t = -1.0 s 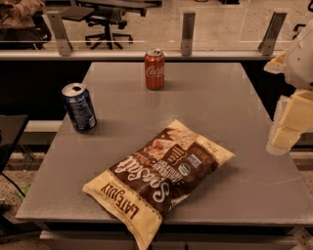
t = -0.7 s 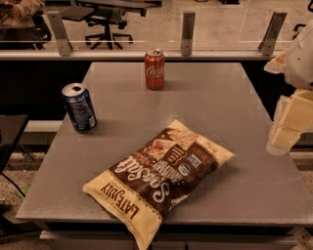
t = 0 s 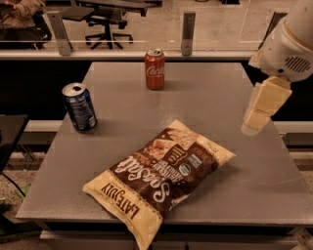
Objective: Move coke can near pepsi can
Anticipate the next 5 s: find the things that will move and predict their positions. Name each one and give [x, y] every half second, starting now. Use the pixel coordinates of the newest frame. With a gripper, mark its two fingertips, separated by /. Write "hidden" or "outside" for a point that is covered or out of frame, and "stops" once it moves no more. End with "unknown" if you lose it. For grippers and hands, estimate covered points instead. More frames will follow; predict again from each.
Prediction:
red coke can: [155, 69] [155, 69] [155, 69] [155, 69] [155, 69] [155, 69] [154, 69] [154, 69] [154, 68] [148, 71] [138, 78]
robot gripper: [249, 131]/[251, 62] [215, 108]/[229, 53] [188, 92]/[206, 47] [171, 87]/[190, 46] [159, 84]/[178, 46] [152, 81]/[168, 48] [149, 77]/[161, 53] [148, 74]/[155, 57] [148, 72]/[154, 59] [142, 75]/[148, 61] [133, 84]/[138, 68]

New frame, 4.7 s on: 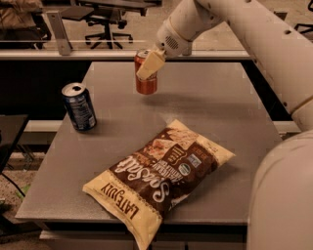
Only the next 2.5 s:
red coke can: [146, 72] [134, 81] [123, 91] [115, 98] [113, 103] [113, 106]
robot gripper: [140, 76]/[146, 62] [129, 88]/[135, 71] [120, 97]/[125, 80] [111, 105]/[117, 87] [110, 110]/[115, 91] [110, 113]/[115, 94]

